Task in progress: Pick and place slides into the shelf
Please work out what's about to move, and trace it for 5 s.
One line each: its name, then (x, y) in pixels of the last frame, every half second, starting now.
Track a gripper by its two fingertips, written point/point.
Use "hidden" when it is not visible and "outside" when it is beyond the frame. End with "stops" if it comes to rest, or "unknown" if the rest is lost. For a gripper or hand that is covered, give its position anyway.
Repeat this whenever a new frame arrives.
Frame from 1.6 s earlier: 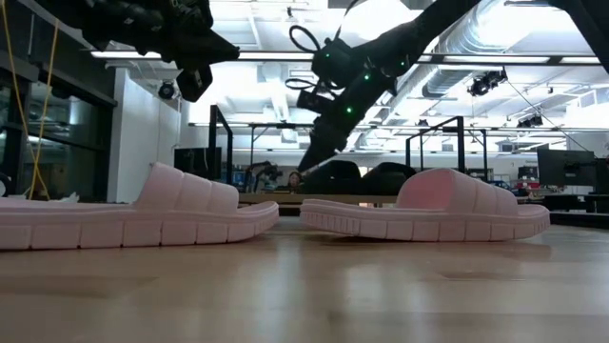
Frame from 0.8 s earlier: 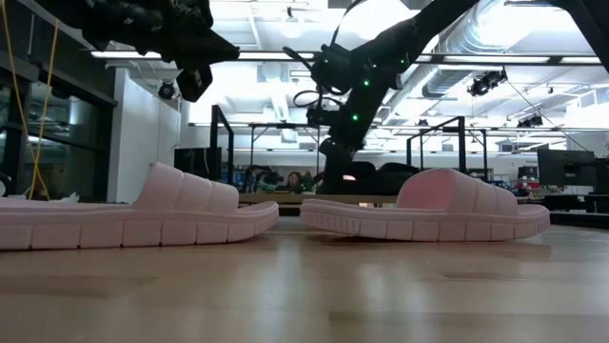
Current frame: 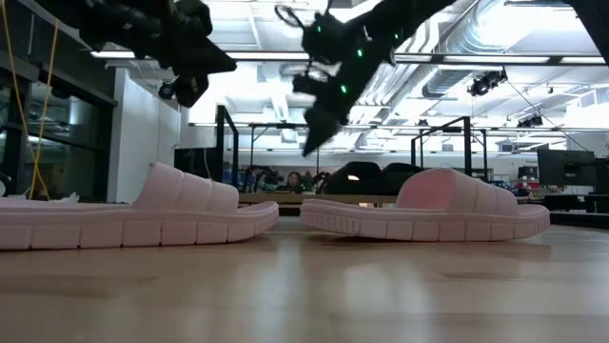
robot's left gripper: (234, 67)/(234, 67) (229, 67)/(229, 67) (243, 54)/(242, 52) (224, 81)/(216, 56) (204, 62)/(187, 34) (215, 49)/(199, 21) (216, 47)/(200, 18) stops
robot's right gripper: (300, 152)/(306, 148) (293, 139)/(297, 136) (290, 134)/(296, 134) (285, 112)/(291, 118) (325, 116)/(332, 121) (348, 130)/(361, 132) (367, 134)/(382, 136) (390, 151)/(405, 151) (417, 173)/(431, 166) (435, 182)/(449, 173) (450, 193)/(461, 180)

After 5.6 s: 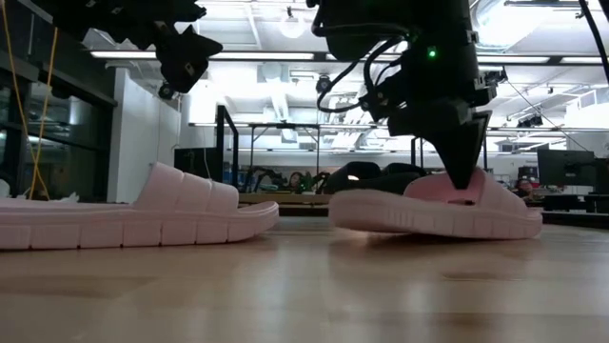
pink slide sandal: (439, 209) (429, 199) (419, 189) (405, 177) (392, 152) (331, 55) (325, 51) (304, 40) (283, 29) (278, 27) (273, 25)
robot's left gripper: (219, 48)/(204, 20) (222, 51)/(208, 25) (221, 27)/(202, 9) (213, 23)/(189, 16) (221, 44)/(199, 40) (225, 33)/(204, 27) outside outside outside outside outside
robot's right gripper: (465, 188)/(466, 187) (473, 185)/(473, 184) (439, 169)/(439, 169) (416, 168)/(416, 168) (408, 153)/(408, 153) (351, 64)/(351, 64) (337, 71)/(337, 71) (323, 86)/(323, 86) (301, 43)/(301, 43) (300, 43)/(300, 43) (290, 37)/(290, 37)

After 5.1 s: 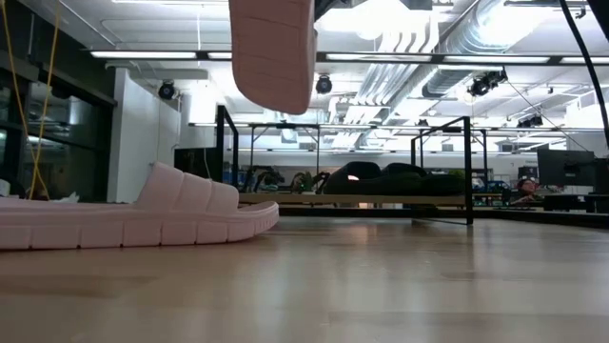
pink slide sandal: (272, 25) (273, 26) (275, 27) (276, 29) (265, 63) (259, 67) (262, 69) (270, 96) (279, 103) (270, 85) (246, 34)
robot's left gripper: outside outside outside outside outside/(277, 4) (273, 29)/(269, 35) (272, 40)/(269, 46) (284, 71)/(280, 79) (292, 87)/(289, 94) (291, 81)/(288, 88) outside
robot's right gripper: (290, 37)/(290, 37) (289, 37)/(289, 37) (289, 36)/(289, 36) (289, 37)/(289, 37) (285, 37)/(291, 40) outside outside outside outside/(309, 7) (307, 6)/(310, 11) outside

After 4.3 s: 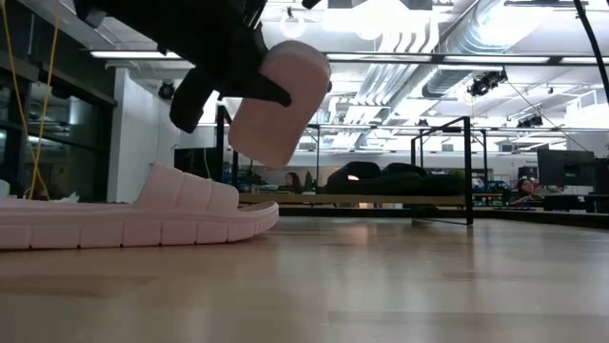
pink slide sandal: (280, 105) (256, 54) (242, 24) hidden hidden hidden hidden hidden hidden hidden hidden
robot's left gripper: (293, 88)/(290, 95) (277, 54)/(273, 62) outside outside outside outside outside outside outside outside outside
robot's right gripper: outside/(307, 7) outside/(307, 4) outside outside outside outside outside outside outside outside outside

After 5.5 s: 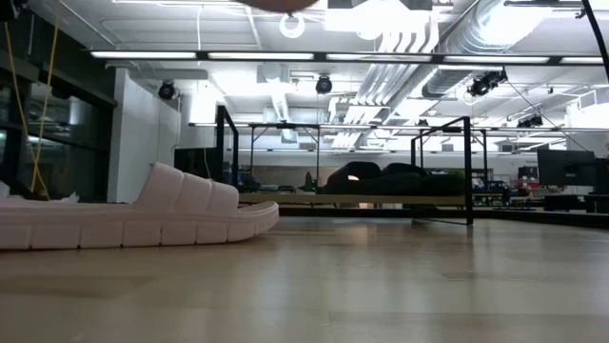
pink slide sandal: (277, 1) (284, 21) (297, 70) (306, 113) (306, 140) (304, 151) (311, 162) (318, 173) (323, 180) stops
black slide sandal: (357, 179) (357, 179) (357, 179) (357, 179) (357, 179) (359, 179) (366, 180) (372, 180) stops
black slide sandal: (411, 180) (411, 180) (411, 180) (411, 180) (411, 180) (413, 180) (418, 181) (423, 182) stops
black-framed wooden shelf: (345, 172) (345, 172) (345, 172) (345, 172) (345, 172) (348, 173) (353, 173) (359, 173) stops
robot's left gripper: outside outside outside (218, 2)/outside (221, 20)/(220, 10) stops
robot's right gripper: outside (323, 11)/(323, 11) (332, 53)/(332, 53) (334, 99)/(334, 99) (333, 128)/(333, 128) (329, 131)/(329, 131) (350, 163)/(350, 163) (340, 171)/(343, 165) (337, 174)/(345, 154) (334, 152)/(342, 135) (302, 150)/(307, 137)

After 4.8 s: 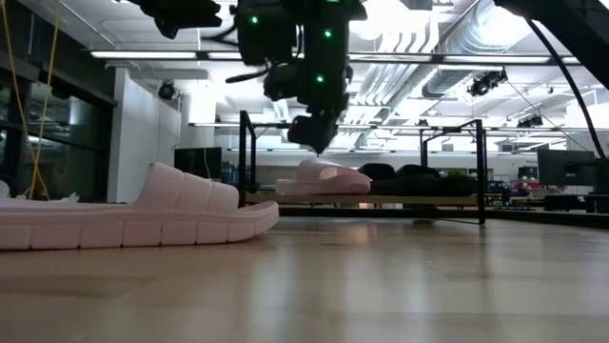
pink slide sandal: (324, 180) (324, 180) (324, 180) (324, 180) (324, 180) (332, 180) (334, 180) (334, 180) (334, 180) (344, 180) (344, 180)
robot's right gripper: (319, 152)/(325, 136) (285, 157)/(286, 150) (273, 155)/(272, 153) (267, 154)/(267, 153) (283, 174)/(283, 171) (308, 178)/(311, 172) (278, 171)/(280, 167) (278, 172)/(279, 171) (286, 185)/(289, 182) (303, 189)/(308, 184) (299, 188)/(304, 183)

